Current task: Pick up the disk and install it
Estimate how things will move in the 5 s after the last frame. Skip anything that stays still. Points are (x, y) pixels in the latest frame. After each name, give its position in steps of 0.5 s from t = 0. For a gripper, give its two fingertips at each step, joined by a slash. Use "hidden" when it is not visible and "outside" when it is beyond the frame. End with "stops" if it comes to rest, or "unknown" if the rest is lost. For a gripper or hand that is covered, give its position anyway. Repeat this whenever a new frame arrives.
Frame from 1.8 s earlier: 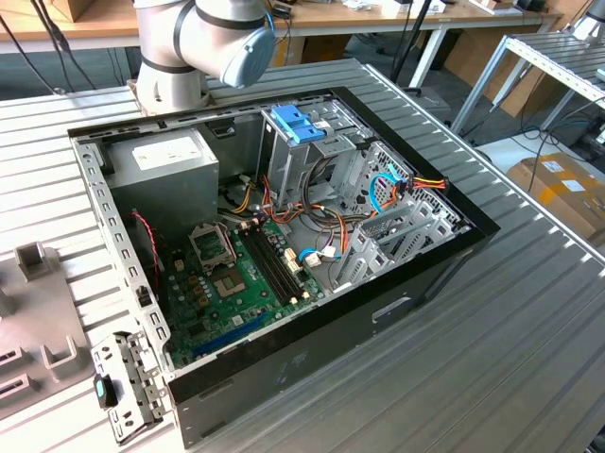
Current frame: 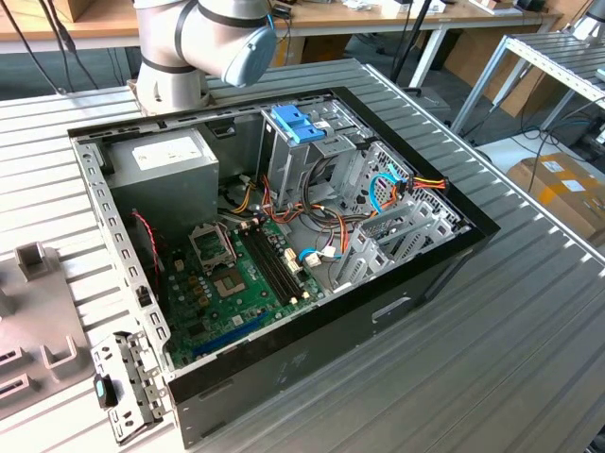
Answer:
hard disk in blue caddy: hidden hidden (4, 146) (6, 139) (7, 132) (9, 125) (11, 117) (12, 109) (13, 103) (15, 98) (15, 96)

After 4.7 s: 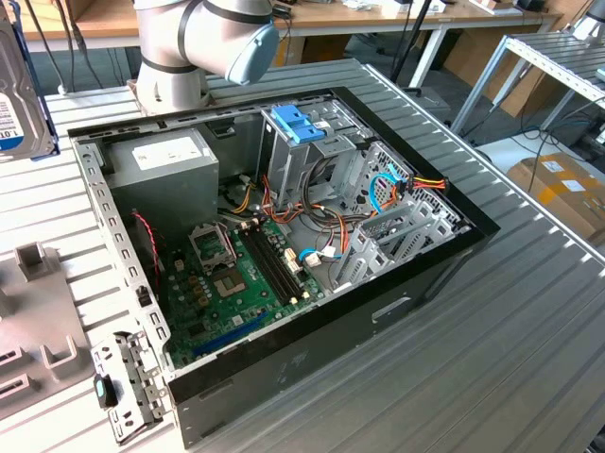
hard disk in blue caddy: (15, 96) (15, 95) (16, 95) (16, 94) (16, 92) (17, 91) (19, 88) (22, 86) (25, 84) (28, 83) (31, 82)
gripper: outside outside outside outside outside outside outside outside outside outside outside/(0, 54)

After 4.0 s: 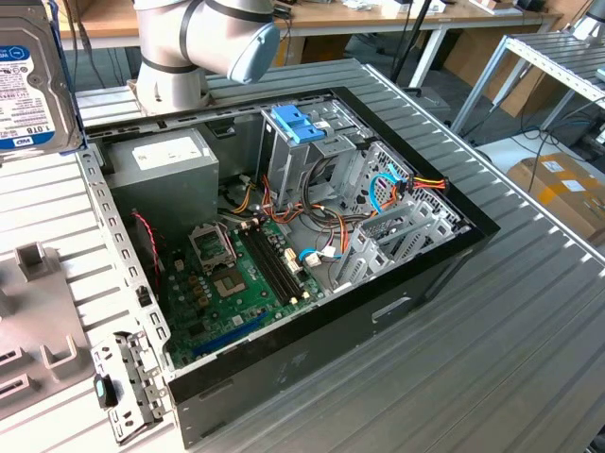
hard disk in blue caddy: (25, 84) (28, 83) (31, 82) (34, 81) (43, 80) (52, 79) (62, 78) (67, 77) (68, 77) (68, 77) (73, 76)
gripper: outside outside outside/(0, 54) (3, 38)/(9, 53) (14, 37)/(20, 52) (35, 35)/(42, 50) (45, 34)/(52, 49) (54, 34)/(61, 48) (55, 34)/(62, 48) stops

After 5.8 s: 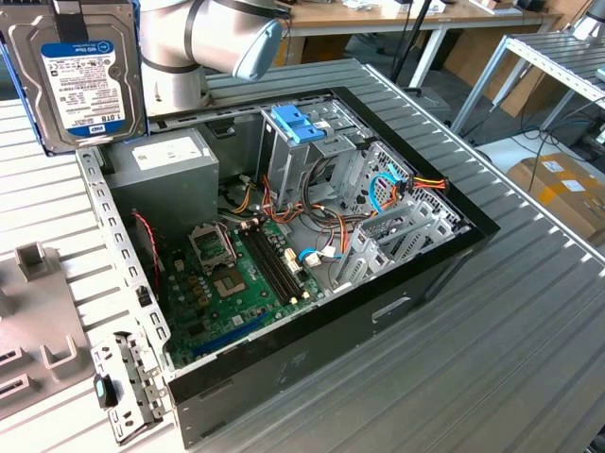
hard disk in blue caddy: (81, 76) (92, 74) (104, 73) (117, 72) (126, 70) (130, 70) (130, 70) (130, 69) stops
gripper: (69, 33)/(76, 46) (81, 32)/(89, 45) (92, 31)/(101, 44) (106, 30)/(115, 43) (120, 29)/(129, 41) (121, 29)/(130, 41) (121, 28)/(130, 41) (121, 28)/(130, 41) (121, 25)/(130, 38) stops

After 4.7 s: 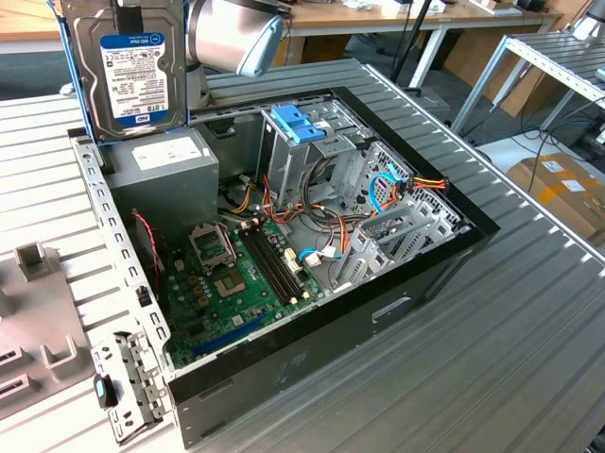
hard disk in blue caddy: (131, 67) (135, 66) (141, 66) (151, 64) (161, 63) (171, 62) (179, 61) (190, 60) (201, 59) (210, 58) (217, 57)
gripper: (122, 24)/(131, 37) (126, 24)/(135, 37) (131, 24)/(140, 36) (140, 23)/(150, 35) (150, 22)/(159, 35) (163, 21)/(173, 33) (172, 21)/(182, 33) (183, 20)/(193, 32) (194, 19)/(205, 31) (204, 19)/(215, 30) (214, 18)/(225, 29)

